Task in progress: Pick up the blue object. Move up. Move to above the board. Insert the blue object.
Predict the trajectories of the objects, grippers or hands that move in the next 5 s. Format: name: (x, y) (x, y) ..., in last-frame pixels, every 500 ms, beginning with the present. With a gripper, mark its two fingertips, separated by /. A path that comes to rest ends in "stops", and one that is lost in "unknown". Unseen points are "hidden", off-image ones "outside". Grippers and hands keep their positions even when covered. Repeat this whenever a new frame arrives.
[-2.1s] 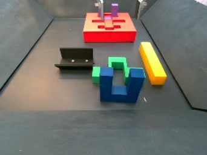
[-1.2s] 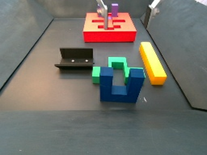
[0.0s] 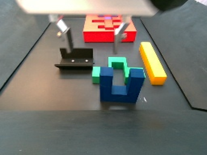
blue U-shaped block: (121, 85) (121, 85) (121, 85) (121, 85) (121, 85) (119, 84) (121, 83) (121, 83) (123, 76) (125, 70) hidden
gripper: (69, 50)/(111, 52) (75, 58)/(112, 59) (80, 64)/(115, 65) (86, 69)/(120, 69) (87, 76)/(120, 76) (97, 77)/(111, 78) (98, 76)/(113, 76) (98, 76)/(113, 77) (98, 75)/(113, 76) (97, 55)/(115, 55) outside

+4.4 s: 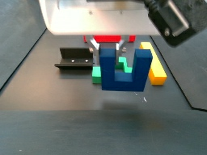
blue U-shaped block: (125, 70) hidden hidden hidden hidden hidden hidden hidden (102, 1) (106, 4) (107, 6)
gripper: (98, 60)/(115, 61) outside outside outside outside outside outside outside outside outside outside

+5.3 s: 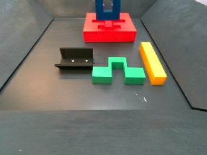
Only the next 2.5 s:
blue U-shaped block: (108, 8) (108, 11) (109, 12) (109, 13) (109, 14) (109, 16)
gripper: (94, 0)/(103, 0) (94, 4)/(103, 4) (95, 5)/(104, 5) (95, 6)/(104, 6) (96, 10)/(105, 10) (95, 11)/(103, 10)

